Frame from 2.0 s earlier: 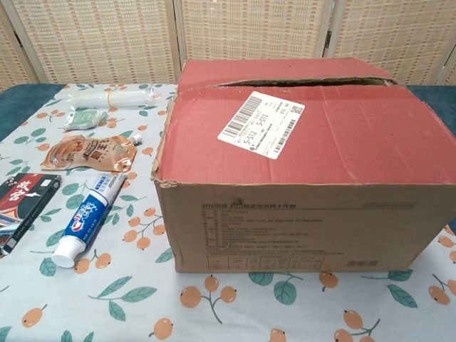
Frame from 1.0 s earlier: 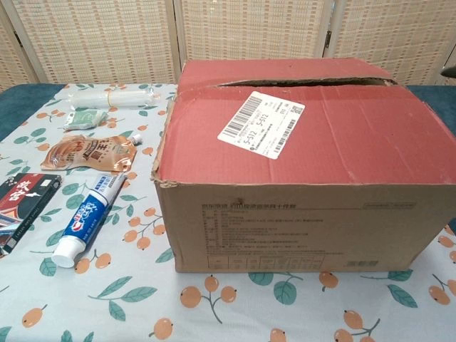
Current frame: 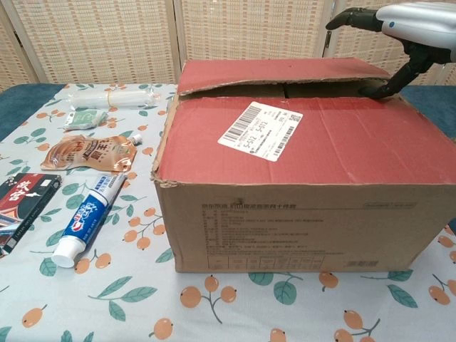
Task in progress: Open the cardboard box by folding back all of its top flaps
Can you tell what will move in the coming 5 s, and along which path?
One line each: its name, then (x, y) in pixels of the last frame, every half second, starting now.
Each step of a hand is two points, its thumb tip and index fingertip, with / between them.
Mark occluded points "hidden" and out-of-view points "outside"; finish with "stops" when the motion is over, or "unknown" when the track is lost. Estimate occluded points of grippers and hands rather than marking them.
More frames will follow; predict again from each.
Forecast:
right robot hand: (360, 91)/(328, 27) (347, 51)/(324, 0) outside (328, 1)/(321, 0) (332, 6)/(324, 0) (361, 19)/(354, 10) (358, 52)/(347, 44) (398, 13)/(348, 13) (409, 29)/(350, 30) (424, 32)/(359, 33) (439, 17)/(370, 19)

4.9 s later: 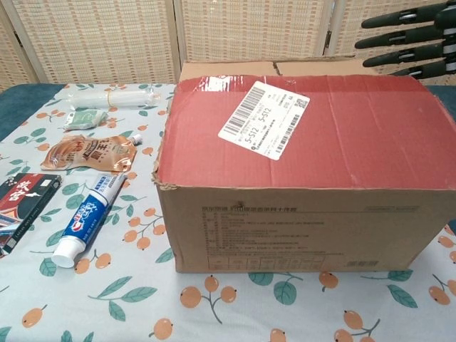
right robot hand: (435, 21)/(363, 24) (452, 0)/(399, 0) outside outside outside (279, 48)/(309, 67) (255, 81)/(284, 83) (252, 102)/(281, 105) (251, 109)/(284, 120) (272, 105)/(298, 117) (297, 70)/(324, 89)

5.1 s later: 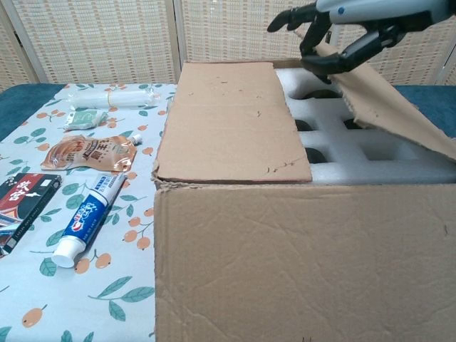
left robot hand: outside outside outside outside (41, 66)/(62, 90) (142, 41)/(162, 83) (234, 36)/(241, 81) (284, 42)/(281, 85) (287, 59)/(282, 96) (295, 64)/(290, 100) (286, 68)/(285, 101)
right robot hand: (302, 61)/(329, 82) (406, 2)/(429, 29) outside outside outside outside outside outside outside outside outside

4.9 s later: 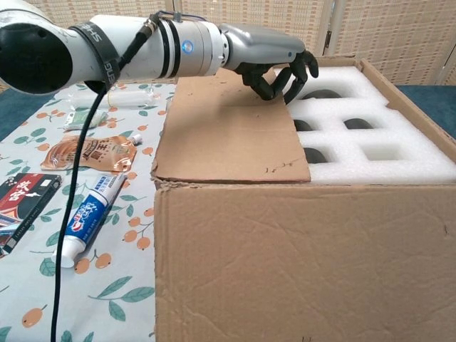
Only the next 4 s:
left robot hand: (287, 70)/(285, 103) (282, 61)/(285, 90) (275, 45)/(281, 71) (258, 11)/(271, 33) (214, 4)/(232, 15) (187, 0)/(208, 4) outside outside outside

